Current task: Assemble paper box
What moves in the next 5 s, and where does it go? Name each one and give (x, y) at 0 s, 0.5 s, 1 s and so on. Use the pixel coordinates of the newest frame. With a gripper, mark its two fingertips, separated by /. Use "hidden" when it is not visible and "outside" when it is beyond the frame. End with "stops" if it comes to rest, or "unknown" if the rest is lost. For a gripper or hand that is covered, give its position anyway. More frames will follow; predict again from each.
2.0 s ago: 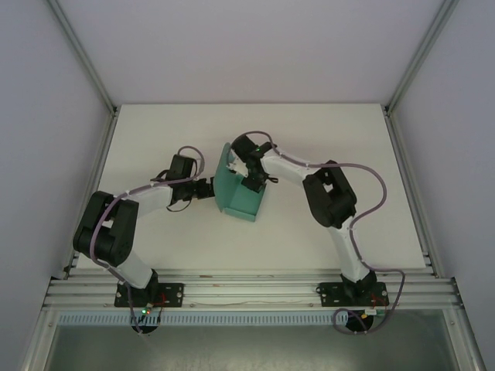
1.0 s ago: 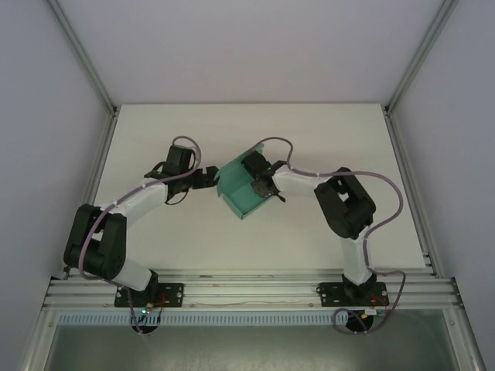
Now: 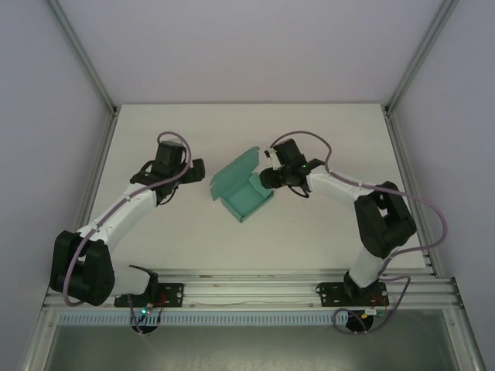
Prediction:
teal paper box: (242, 185) (241, 183) (239, 173) (245, 168) (248, 172) (247, 175) (247, 175) (247, 175) (246, 172) (249, 169) (253, 168)
robot's left gripper: (172, 167)/(200, 165) (174, 178)/(201, 177) (175, 178)/(202, 177) (173, 177)/(200, 175) (174, 177)/(201, 176) (177, 177)/(204, 176) (180, 177)/(206, 177) (183, 178)/(208, 178) stops
robot's right gripper: (261, 180)/(269, 175) (257, 186)/(260, 184) (259, 185)/(260, 184) (266, 183)/(267, 182) (264, 189)/(272, 185) (256, 180)/(269, 175) (265, 176)/(270, 175) (262, 179)/(264, 179) (260, 177)/(262, 176) (258, 175)/(264, 174) (265, 175)/(270, 174)

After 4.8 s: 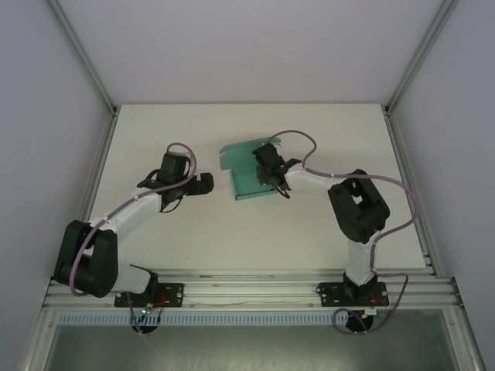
teal paper box: (252, 169) (255, 168) (255, 168) (255, 168) (254, 167) (257, 157) (260, 156) (265, 155) (261, 163) (258, 169) (258, 169)
robot's left gripper: (185, 180)/(210, 180) (185, 180)/(210, 179) (185, 179)/(210, 179) (190, 182)/(214, 181) (208, 184)/(229, 184) (211, 182)/(232, 183) (208, 179)/(230, 180) (204, 177)/(226, 178) (203, 175)/(226, 176) (202, 172)/(227, 174) (214, 148)/(236, 160)
robot's right gripper: (262, 175)/(268, 173) (265, 175)/(273, 173) (277, 174)/(285, 172) (271, 178)/(274, 177) (269, 178)/(271, 177) (268, 173)/(270, 173) (278, 176)/(279, 175) (280, 176)/(281, 176) (275, 183)/(281, 180) (269, 174)/(285, 169) (269, 156)/(284, 135)

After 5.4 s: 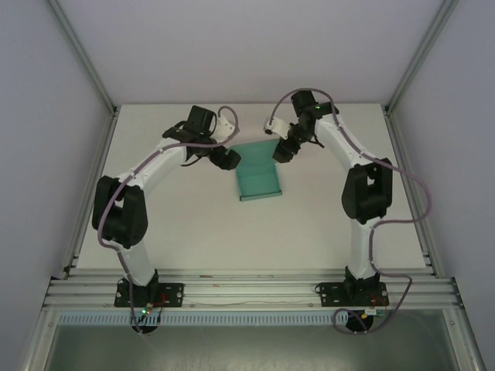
teal paper box: (258, 169) (258, 169) (258, 169) (258, 166) (256, 164) (258, 162) (257, 162) (256, 162) (247, 162) (240, 166) (247, 180)
robot's left gripper: (224, 144)/(239, 159) (230, 153)/(235, 158) (236, 153)/(236, 153) (238, 150)/(238, 150) (241, 147)/(241, 147) (242, 149)/(243, 149) (243, 149)/(243, 149) (242, 154)/(242, 154) (211, 146)/(235, 154) (201, 147)/(222, 160) (208, 153)/(228, 168)
robot's right gripper: (272, 156)/(274, 141) (277, 158)/(278, 152) (279, 156)/(279, 155) (279, 153)/(279, 153) (275, 152)/(276, 152) (276, 148)/(277, 148) (274, 152)/(274, 151) (273, 154)/(274, 154) (264, 153)/(264, 152) (261, 158)/(262, 158) (260, 164)/(266, 158)

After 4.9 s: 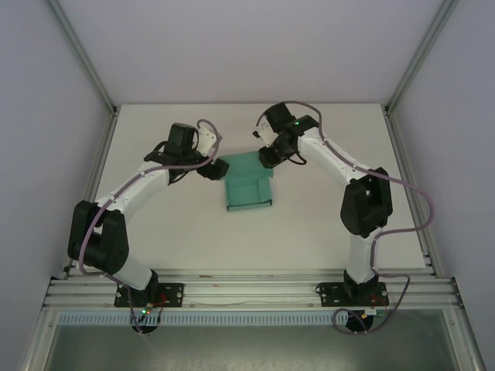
teal paper box: (247, 180) (247, 180) (247, 180) (247, 180) (247, 178) (248, 175) (248, 174) (248, 174) (246, 172) (245, 171) (246, 167)
robot's left gripper: (208, 150)/(227, 165) (192, 169)/(216, 175) (202, 198)/(217, 198) (216, 198)/(226, 197) (224, 194)/(232, 193) (225, 193)/(234, 193) (227, 194)/(235, 193) (220, 189)/(235, 189) (207, 175)/(226, 176) (204, 175)/(223, 175) (202, 174)/(222, 175)
robot's right gripper: (261, 163)/(264, 160) (273, 171)/(287, 163) (268, 182)/(275, 180) (266, 186)/(269, 185) (265, 184)/(266, 184) (265, 180)/(267, 179) stops

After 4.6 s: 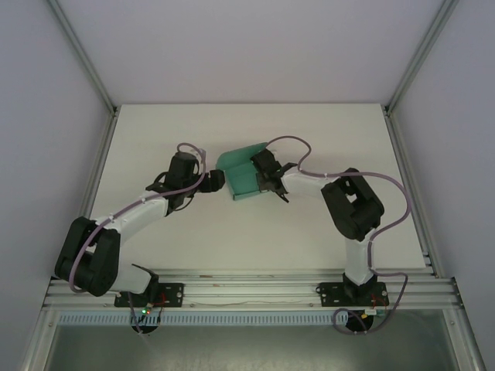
teal paper box: (245, 171) (246, 166) (255, 169) (256, 170) (256, 170) (256, 170) (255, 170) (255, 164) (256, 165) (254, 172) (251, 177)
robot's left gripper: (204, 174)/(223, 175) (202, 174)/(222, 175) (200, 175)/(220, 175) (199, 177)/(222, 179) (209, 159)/(233, 167) (224, 151)/(237, 161) (231, 155)/(233, 156) (236, 149)/(237, 150) (241, 152)/(241, 152) (238, 169)/(242, 170) (217, 164)/(242, 166)
robot's right gripper: (266, 181)/(267, 181) (268, 178)/(269, 178) (273, 184)/(278, 183) (270, 186)/(286, 181) (271, 174)/(293, 159) (270, 161)/(278, 150) (276, 158)/(277, 157) (273, 154)/(273, 154) (271, 157)/(271, 157) (269, 166)/(269, 165) (268, 170)/(268, 170)

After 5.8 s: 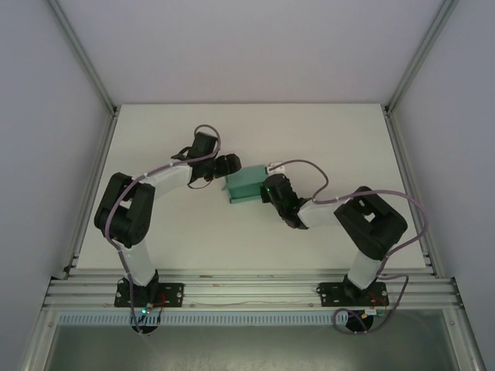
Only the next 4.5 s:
teal paper box: (247, 184) (248, 191) (247, 193) (247, 194) (247, 194) (247, 194) (247, 194) (244, 192) (250, 185) (267, 173)
robot's left gripper: (224, 169)/(240, 164) (227, 179)/(239, 175) (229, 179)/(240, 177) (232, 179)/(242, 178) (226, 180)/(246, 178) (226, 189)/(235, 186) (227, 188)/(229, 187) (225, 187)/(227, 186) (221, 171)/(235, 170) (250, 162)/(259, 191)
robot's right gripper: (264, 181)/(266, 180) (264, 197)/(274, 192) (267, 201)/(291, 192) (257, 199)/(277, 193) (255, 198)/(271, 195) (256, 197)/(273, 194) (257, 191)/(275, 192) (247, 187)/(258, 189) (251, 181)/(257, 184) (274, 160)/(279, 168)

